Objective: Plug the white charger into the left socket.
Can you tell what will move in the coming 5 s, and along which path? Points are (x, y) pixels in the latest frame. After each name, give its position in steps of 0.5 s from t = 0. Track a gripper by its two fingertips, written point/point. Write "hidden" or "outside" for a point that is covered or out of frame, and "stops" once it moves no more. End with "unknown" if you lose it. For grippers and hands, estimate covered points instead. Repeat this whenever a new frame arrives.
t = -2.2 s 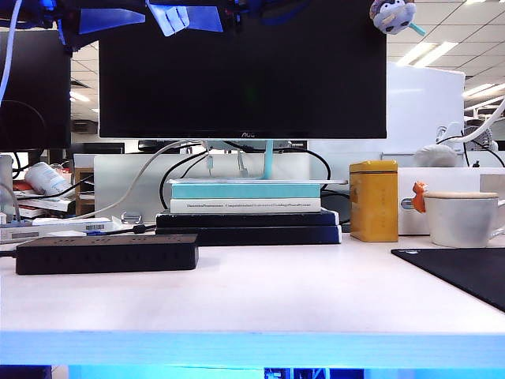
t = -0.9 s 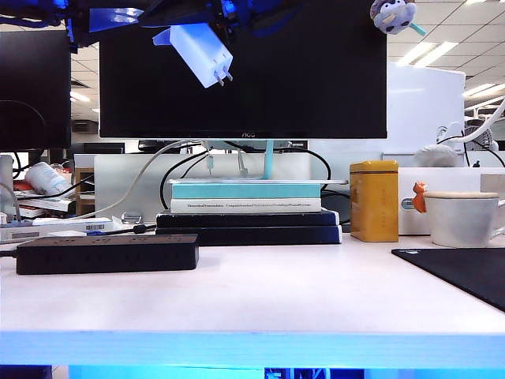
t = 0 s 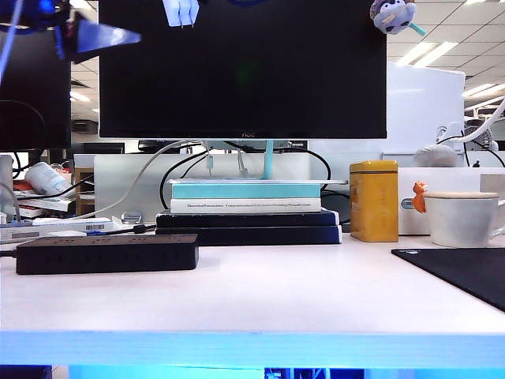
white charger: (179, 3) (172, 2) (167, 2) (164, 2) (158, 7) (150, 41) (140, 84) (128, 122) (132, 172) (132, 170) (133, 167)
robot's left gripper: (147, 37)/outside (165, 19)/outside (166, 13)/outside (170, 1)/outside (166, 9)/outside (163, 59)/(170, 51) (154, 102)/(152, 94) (146, 141)/(139, 133) (150, 195)/(144, 192) (151, 183)/(145, 181) (151, 176)/(143, 174)
robot's right gripper: outside outside outside outside outside outside/(190, 5) (178, 32)/(202, 56) (183, 50)/(207, 70) (183, 52)/(207, 72) (179, 135)/(201, 147) (134, 122)/(152, 137)

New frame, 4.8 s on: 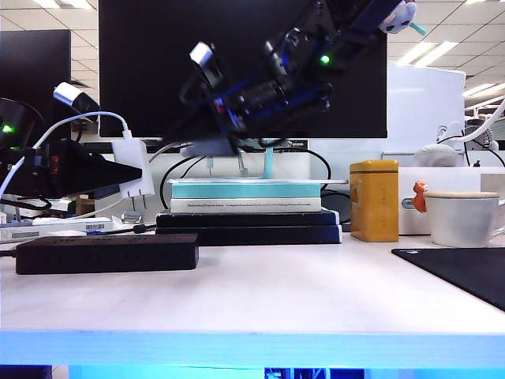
white charger: (133, 169) (132, 166) (131, 162) (131, 163) (130, 165) (134, 172) (126, 175) (124, 199) (134, 199) (136, 199) (130, 199)
robot's left gripper: (152, 179)/(144, 176) (152, 176)/(143, 173) (151, 171)/(141, 169) (151, 171)/(141, 168) (155, 176)/(140, 170) (137, 191)/(130, 183) (106, 198)/(110, 190) (107, 195)/(110, 187) stops
robot's right gripper: (157, 134)/(175, 148) (124, 123)/(142, 138) (109, 140)/(129, 154) (114, 146)/(125, 153) (114, 148)/(125, 154) (116, 157)/(128, 160) (110, 155)/(119, 162) (109, 185)/(118, 188) (120, 185)/(130, 186) (119, 185)/(129, 187) (114, 187)/(123, 190)

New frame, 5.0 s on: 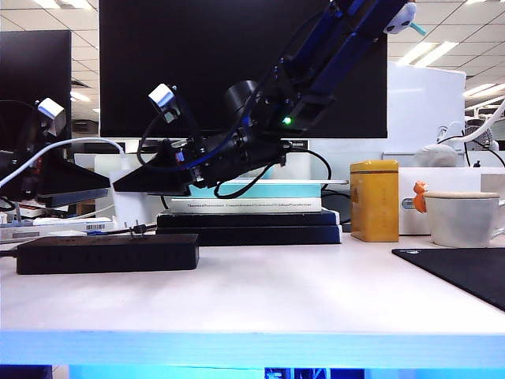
white charger: (130, 199) (134, 199) (138, 199) (138, 199) (137, 203) (137, 203) (138, 205) (138, 209) stops
robot's left gripper: (110, 194)/(114, 187) (110, 194)/(114, 187) (113, 195)/(116, 186) (113, 195)/(116, 186) (119, 187)/(120, 176) (121, 169)/(120, 157) (155, 159)/(155, 159) (148, 154)/(148, 154) (133, 156)/(133, 156) stops
robot's right gripper: (115, 187)/(124, 190) (119, 191)/(129, 192) (126, 189)/(134, 193) (125, 189)/(133, 192) (127, 197)/(135, 197) (127, 197)/(135, 197) (128, 199)/(136, 199) (129, 202)/(137, 203) (131, 218)/(146, 219) (133, 177)/(148, 179) (144, 163)/(146, 163)

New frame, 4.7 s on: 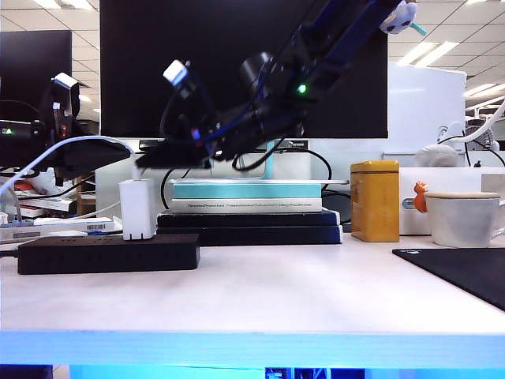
robot's left gripper: (132, 156)/(132, 156) (129, 141)/(129, 141) (130, 141)/(130, 141) (129, 137)/(129, 136) (129, 139)/(129, 139) stops
robot's right gripper: (138, 161)/(149, 163) (145, 164)/(145, 165) (146, 173)/(146, 173) (142, 177)/(143, 177) (143, 182)/(144, 182) (143, 186)/(144, 186) (146, 194)/(147, 194) (142, 195)/(142, 195) (148, 199)/(149, 199) (149, 201)/(150, 201) (135, 200)/(149, 195)

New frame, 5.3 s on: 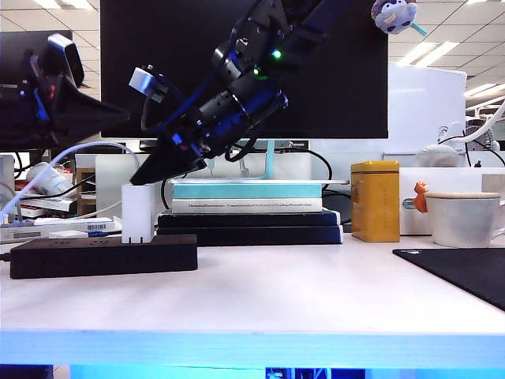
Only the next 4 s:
robot's left gripper: (131, 120)/(131, 120) (130, 95)/(130, 95) outside outside outside outside outside outside outside
robot's right gripper: (140, 190)/(150, 188) (161, 158)/(161, 158) (181, 44)/(181, 44) outside outside (397, 19)/(398, 19) (457, 205)/(458, 205) (502, 254)/(502, 254) (497, 255)/outside

